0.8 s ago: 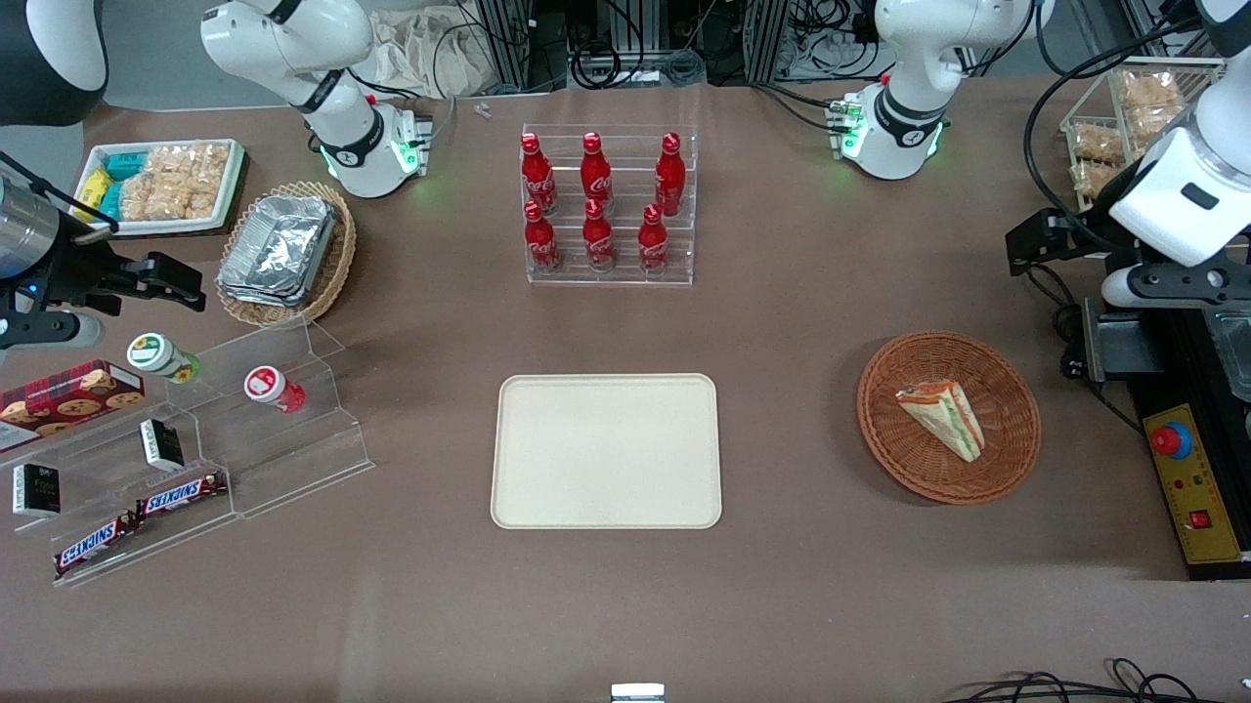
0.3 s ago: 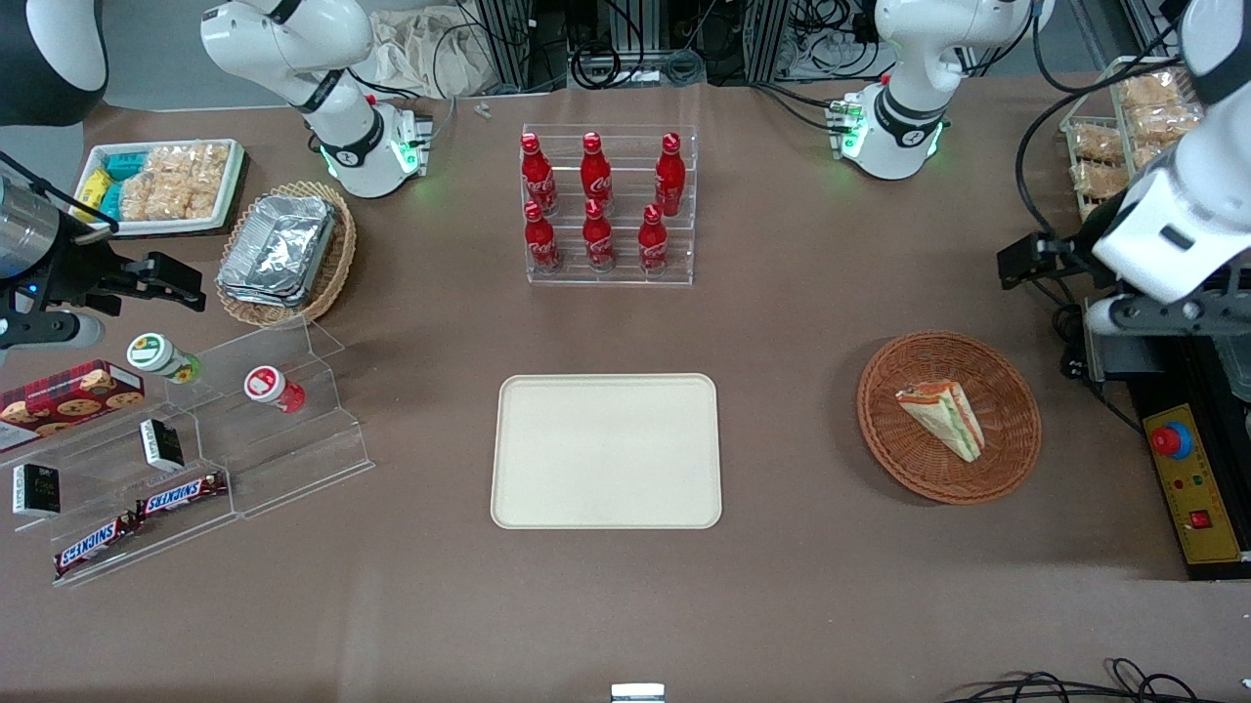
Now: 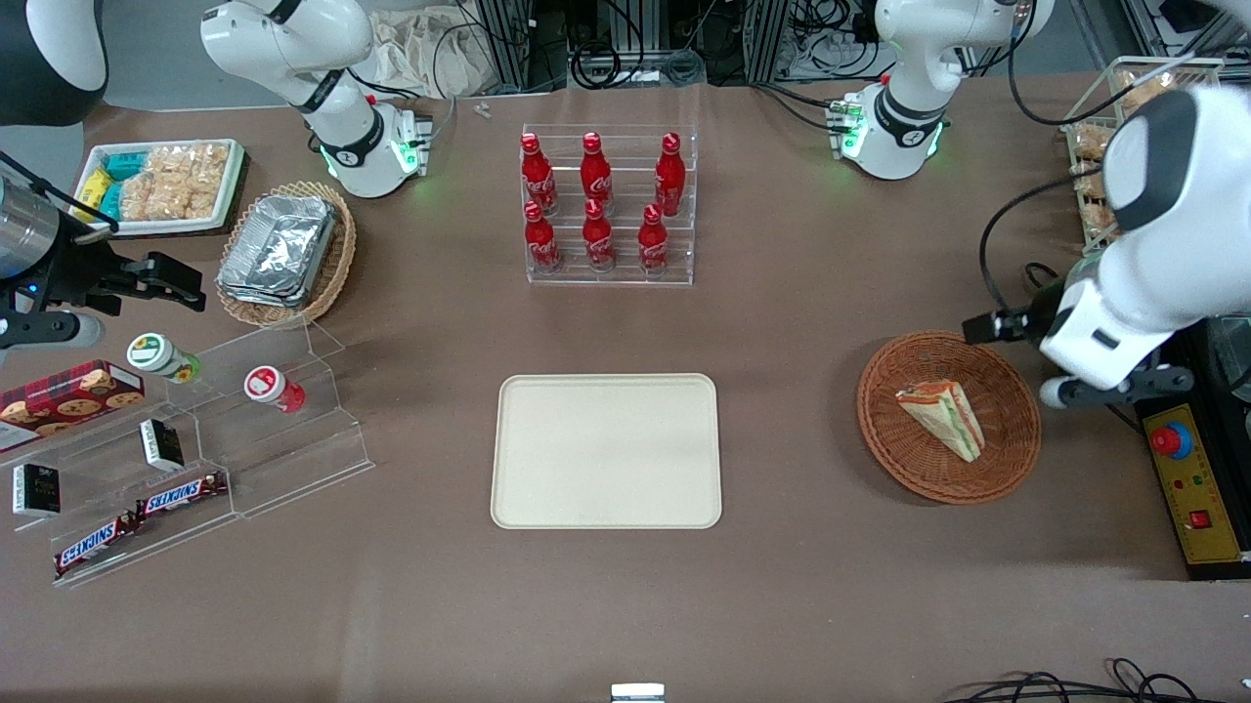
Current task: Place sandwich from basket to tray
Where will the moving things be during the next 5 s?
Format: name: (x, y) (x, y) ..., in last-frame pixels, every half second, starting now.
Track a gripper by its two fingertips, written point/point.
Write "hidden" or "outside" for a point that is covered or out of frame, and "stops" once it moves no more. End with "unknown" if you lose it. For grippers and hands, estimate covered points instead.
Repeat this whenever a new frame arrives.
wrapped triangular sandwich: (944, 416) (944, 416) (944, 416) (944, 416) (906, 397) (790, 385) (706, 430) (693, 435) stops
gripper: (972, 349)/(1042, 339) (933, 404)/(985, 382) (923, 431)/(964, 402) (938, 436)/(963, 413) (943, 411)/(959, 400) (786, 382)/(799, 379) (696, 426)/(707, 428) (668, 437)/(700, 442) (697, 425)/(760, 426) (812, 343)/(891, 332) (948, 283)/(1035, 283)

